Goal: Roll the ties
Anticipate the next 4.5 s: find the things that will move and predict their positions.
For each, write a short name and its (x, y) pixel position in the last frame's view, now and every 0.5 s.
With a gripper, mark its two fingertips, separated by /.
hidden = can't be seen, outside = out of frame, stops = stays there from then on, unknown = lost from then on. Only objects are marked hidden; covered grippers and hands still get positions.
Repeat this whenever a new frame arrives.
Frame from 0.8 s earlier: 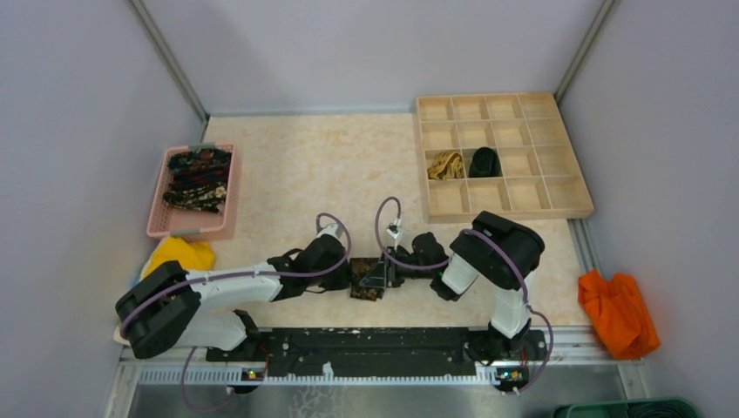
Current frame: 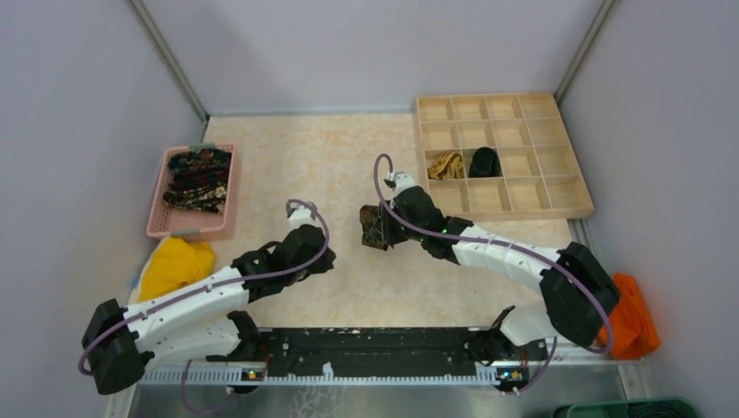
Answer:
rolled dark patterned tie: (374, 227) (455, 174) (486, 160) (498, 161) (510, 162) stops
yellow cloth: (169, 278) (160, 286) (157, 290) stops
robot's left gripper: (334, 254)/(334, 254) (372, 221)/(372, 221) (377, 217)/(377, 217) (370, 217)/(370, 217) stops
robot's right gripper: (372, 231)/(378, 230) (460, 171)/(467, 172) (495, 146)/(501, 148) (521, 164)/(527, 166) (509, 168)/(514, 169) (506, 170)/(512, 171) (502, 172)/(507, 174) (495, 169)/(511, 179) (490, 153)/(515, 168) (503, 118)/(531, 134)

